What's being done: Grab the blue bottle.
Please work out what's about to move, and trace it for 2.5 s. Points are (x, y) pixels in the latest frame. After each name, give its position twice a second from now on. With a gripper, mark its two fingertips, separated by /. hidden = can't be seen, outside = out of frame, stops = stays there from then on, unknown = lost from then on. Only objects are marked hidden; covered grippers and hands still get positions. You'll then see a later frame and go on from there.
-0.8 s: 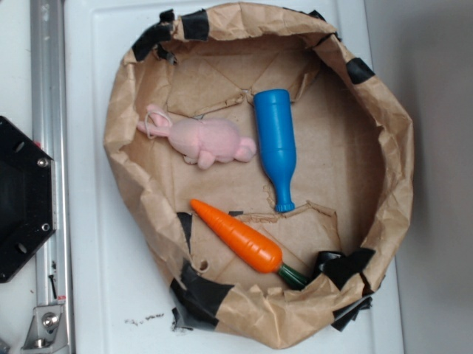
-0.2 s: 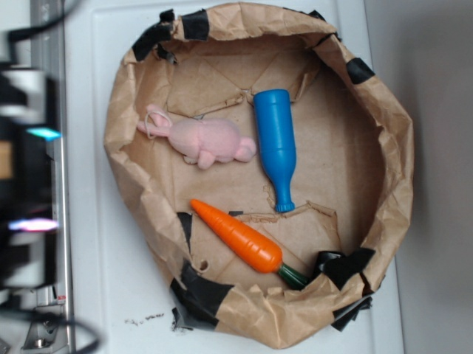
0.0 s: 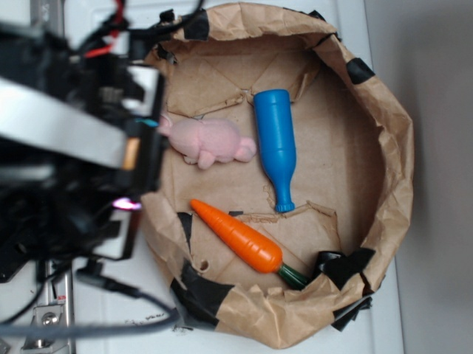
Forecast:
blue plastic bottle: (276, 148) (276, 148) (270, 148) (264, 142) (258, 137) (253, 133)
black robot gripper: (137, 118)/(118, 206) (277, 123)/(226, 162) (287, 136)/(259, 157) (279, 127)/(263, 155) (272, 118)/(267, 153) (266, 111)/(271, 152)

